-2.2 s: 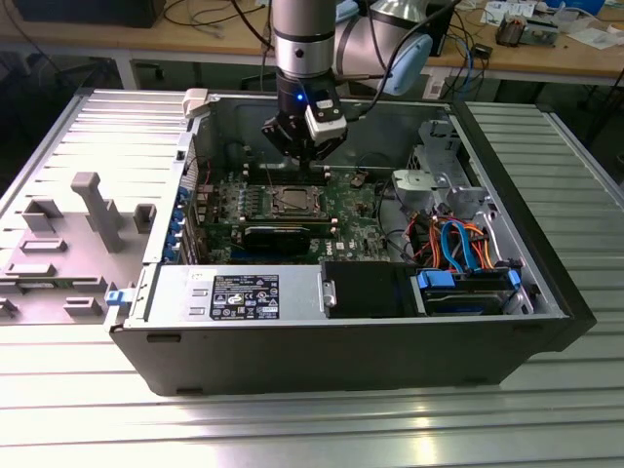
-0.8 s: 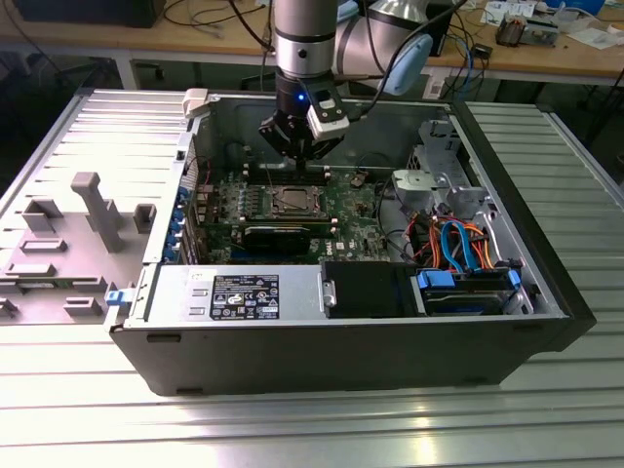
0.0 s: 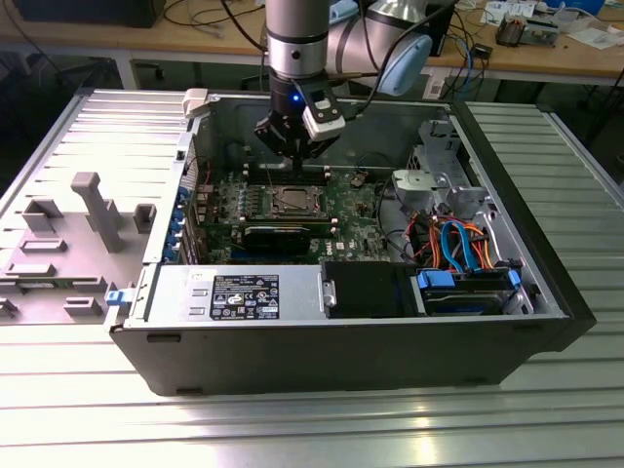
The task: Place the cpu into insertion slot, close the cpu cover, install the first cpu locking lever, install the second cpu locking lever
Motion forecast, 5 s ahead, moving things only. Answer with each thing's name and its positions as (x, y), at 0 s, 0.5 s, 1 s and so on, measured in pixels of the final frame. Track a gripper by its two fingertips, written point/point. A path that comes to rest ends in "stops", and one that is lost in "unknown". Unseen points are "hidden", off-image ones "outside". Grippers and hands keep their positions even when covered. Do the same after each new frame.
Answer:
gripper: (298, 174)/(298, 174) (294, 175)/(294, 175) (291, 175)/(291, 175) (291, 173)/(291, 173) (291, 173)/(291, 173) (288, 173)/(288, 173) (288, 173)/(288, 173) (288, 173)/(288, 173) (287, 173)/(287, 173) (281, 172)/(280, 172) (280, 170)/(279, 170)

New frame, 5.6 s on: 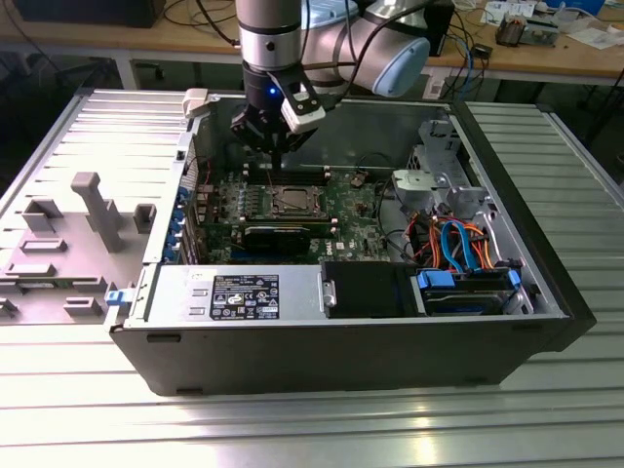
metal CPU locking lever: (269, 176) (269, 176) (269, 176) (269, 176) (269, 176) (270, 176) (270, 176) (271, 176) (273, 176) (279, 176) (285, 176)
gripper: (277, 169)/(277, 169) (269, 169)/(269, 169) (264, 169)/(263, 169) (258, 169)/(258, 169) (258, 165)/(258, 165) (257, 163)/(257, 163) (258, 162)/(258, 162) (263, 162)/(263, 162) (268, 162)/(268, 162) (273, 162)/(273, 162) (275, 163)/(275, 163)

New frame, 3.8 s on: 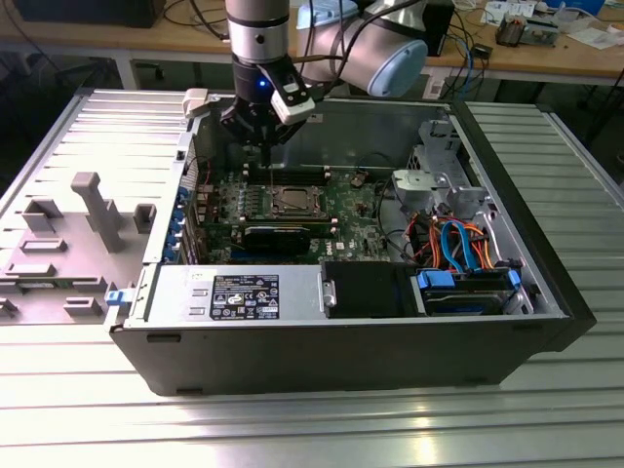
metal CPU locking lever: (271, 175) (277, 176) (283, 176) (288, 176) stops
gripper: (266, 162)/(266, 162) (271, 162)/(271, 162) (275, 162)/(275, 162) (276, 164)/(276, 164) (276, 165)/(276, 165) (276, 165)/(276, 165) (276, 165)/(276, 165) (276, 168)/(276, 168) (279, 170)/(278, 170) (282, 171)/(281, 171) (287, 172)/(286, 172)

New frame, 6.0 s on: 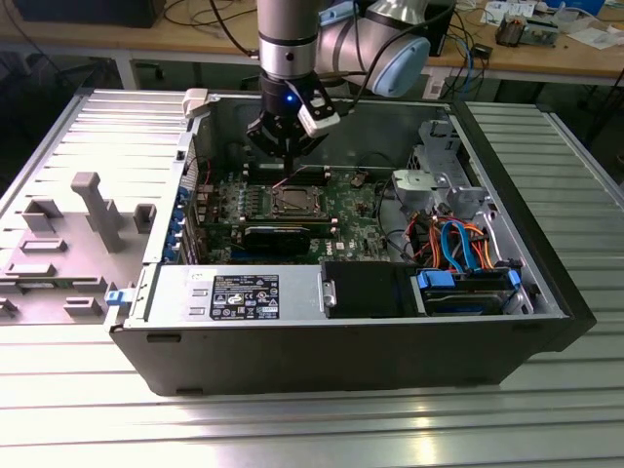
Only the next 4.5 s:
gripper: (289, 173)/(288, 173) (289, 173)/(289, 173) (290, 172)/(289, 172) (290, 171)/(289, 171) (290, 169)/(290, 170) (293, 170)/(293, 170) (294, 170)/(294, 170) (297, 173)/(296, 173) (300, 176)/(299, 176) (300, 178)/(300, 178)

